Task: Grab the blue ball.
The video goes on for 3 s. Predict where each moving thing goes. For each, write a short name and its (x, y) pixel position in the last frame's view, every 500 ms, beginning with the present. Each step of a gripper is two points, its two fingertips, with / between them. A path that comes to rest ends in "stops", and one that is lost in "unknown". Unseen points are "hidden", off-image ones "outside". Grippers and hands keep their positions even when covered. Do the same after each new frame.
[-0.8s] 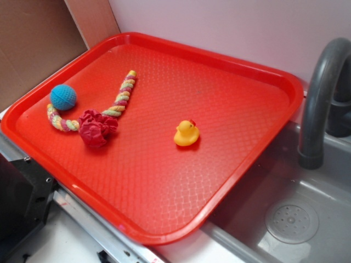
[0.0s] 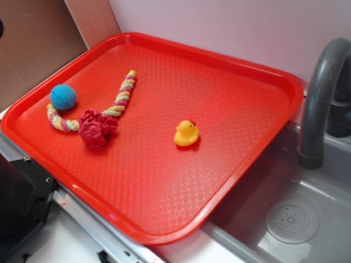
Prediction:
robot's right gripper: outside outside/(14, 50) (15, 53)/(37, 66) (43, 80)/(63, 93) (64, 100)/(76, 111) (64, 102)/(74, 109) (57, 67)/(70, 72)

